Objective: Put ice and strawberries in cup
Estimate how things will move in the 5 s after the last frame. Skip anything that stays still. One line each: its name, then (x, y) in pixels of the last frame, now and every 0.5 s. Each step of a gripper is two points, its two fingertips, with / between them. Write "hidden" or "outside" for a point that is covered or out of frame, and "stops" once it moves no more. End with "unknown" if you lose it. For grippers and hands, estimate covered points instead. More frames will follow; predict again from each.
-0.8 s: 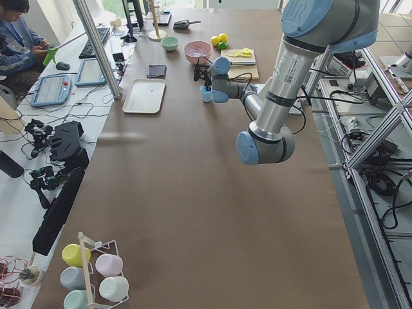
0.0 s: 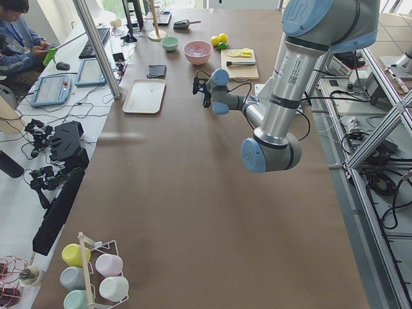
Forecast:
robot's left gripper: (203, 103)/(204, 89) (189, 130)/(192, 116) (173, 173)/(182, 157) (170, 205)/(182, 186) (188, 235)/(197, 213) (192, 242)/(200, 218) (194, 240)/(199, 215) (196, 240)/(200, 215) (195, 237)/(200, 213) stops

